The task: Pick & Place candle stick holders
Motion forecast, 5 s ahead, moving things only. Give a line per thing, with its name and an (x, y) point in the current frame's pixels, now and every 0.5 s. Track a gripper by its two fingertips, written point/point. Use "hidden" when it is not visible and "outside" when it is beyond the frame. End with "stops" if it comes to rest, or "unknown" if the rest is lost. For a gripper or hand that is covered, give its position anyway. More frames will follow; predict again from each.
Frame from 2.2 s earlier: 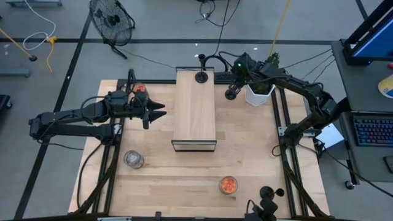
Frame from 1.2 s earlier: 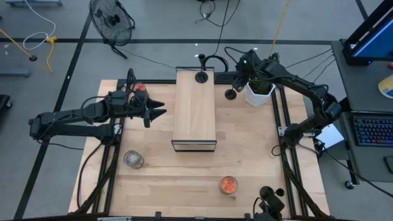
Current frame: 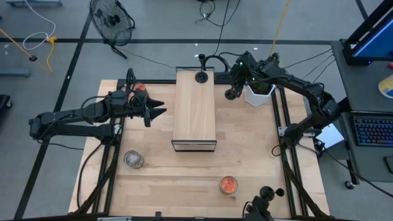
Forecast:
black candlestick holder: (232, 88) (232, 87) (232, 87) (232, 88) (232, 88) (233, 92) (238, 101) (243, 109) (240, 114) (229, 119) (211, 127)
robot's left gripper: (165, 103)/(167, 109) (165, 103)/(167, 109) (165, 103)/(167, 109) (165, 103)/(167, 108) (165, 103)/(167, 109) (165, 101)/(167, 106) (173, 102)/(175, 108) (188, 109)/(189, 116) (202, 113)/(204, 122) (207, 113)/(209, 122) (209, 113)/(211, 124)
robot's right gripper: (230, 84)/(234, 77) (231, 83)/(234, 78) (234, 80)/(234, 80) (235, 79)/(235, 79) (238, 79)/(238, 78) (243, 84)/(243, 84) (247, 93)/(247, 93) (252, 101)/(252, 101) (249, 106)/(249, 106) (239, 110)/(239, 110) (222, 119)/(222, 119)

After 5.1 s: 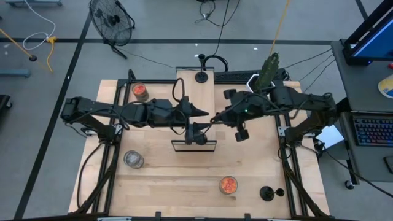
black candlestick holder: (207, 129) (200, 128) (199, 127) (199, 126) (199, 123) (198, 115) (193, 99) (185, 80) (184, 69) stops
robot's left gripper: (209, 114)/(211, 124) (208, 112)/(210, 122) (209, 111)/(211, 120) (211, 113)/(211, 117) (210, 111)/(211, 115) (207, 104)/(208, 108) (197, 86)/(199, 90) (187, 67)/(190, 70) (184, 56)/(187, 59) (186, 54)/(190, 56) (185, 53)/(188, 56)
robot's right gripper: (219, 119)/(219, 119) (211, 119)/(211, 119) (209, 118)/(209, 118) (209, 118)/(209, 118) (209, 115)/(209, 114) (210, 112)/(210, 106) (218, 102)/(218, 95) (225, 101)/(226, 93) stops

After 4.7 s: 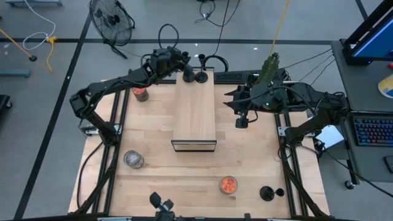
robot's left gripper: (186, 55)/(190, 57) (185, 53)/(188, 55) (187, 52)/(189, 54) (188, 51)/(191, 53) (189, 51)/(192, 53) (190, 51)/(192, 53) (189, 55)/(192, 56) (188, 55)/(194, 58) (187, 51)/(196, 55) (181, 41)/(190, 47) (168, 42)/(178, 48)

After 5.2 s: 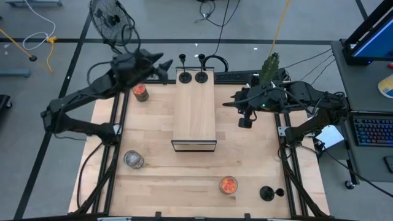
robot's left gripper: (164, 53)/(172, 60) (158, 79)/(159, 80) (166, 98)/(166, 98) (164, 113)/(164, 114) (164, 114)/(165, 115) (166, 122)/(166, 123) stops
robot's right gripper: (230, 103)/(231, 98) (243, 100)/(243, 100) (247, 126)/(247, 126) (252, 142)/(252, 142) (253, 147)/(253, 147) (257, 155)/(257, 155) (280, 180)/(280, 180) (292, 192)/(292, 191) (293, 187)/(293, 187) (289, 187)/(290, 184) (284, 189)/(286, 184)

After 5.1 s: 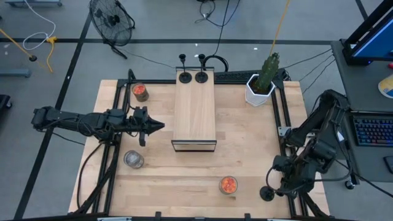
black candlestick holder: (271, 193) (271, 193) (271, 193) (271, 193) (271, 193) (272, 193) (272, 193) (268, 178) (263, 160) (248, 135) (225, 106)
robot's left gripper: (165, 125)/(165, 126) (165, 125)/(165, 126) (165, 125)/(165, 126) (165, 125)/(165, 126) (165, 125)/(165, 126) (165, 125)/(165, 126) (165, 125)/(165, 126) (165, 124)/(165, 125) (165, 123)/(165, 124) (165, 119)/(165, 120) (164, 115)/(164, 116)
robot's right gripper: (283, 190)/(285, 184) (283, 193)/(285, 187) (282, 193)/(284, 187) (281, 194)/(283, 188) (281, 191)/(282, 187) (279, 194)/(281, 190) (282, 189)/(282, 189) (284, 182)/(284, 182) (277, 163)/(277, 162) (260, 133)/(260, 132) (237, 104)/(237, 103)

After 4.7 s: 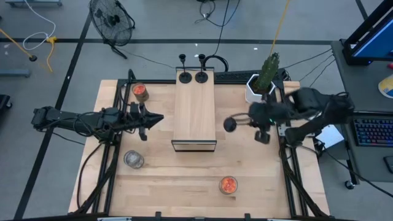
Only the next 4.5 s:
black candlestick holder: (238, 124) (216, 95) (203, 87) (202, 88) (202, 85) (202, 84) (203, 86) (199, 85) (198, 85) (194, 82)
robot's right gripper: (250, 122)/(250, 122) (227, 93)/(227, 93) (215, 83)/(215, 83) (212, 83)/(213, 83) (213, 81)/(213, 80) (212, 80)/(212, 79) (209, 81)/(209, 79) (206, 79)/(207, 77) (205, 78)/(206, 73) (205, 72)/(207, 66)

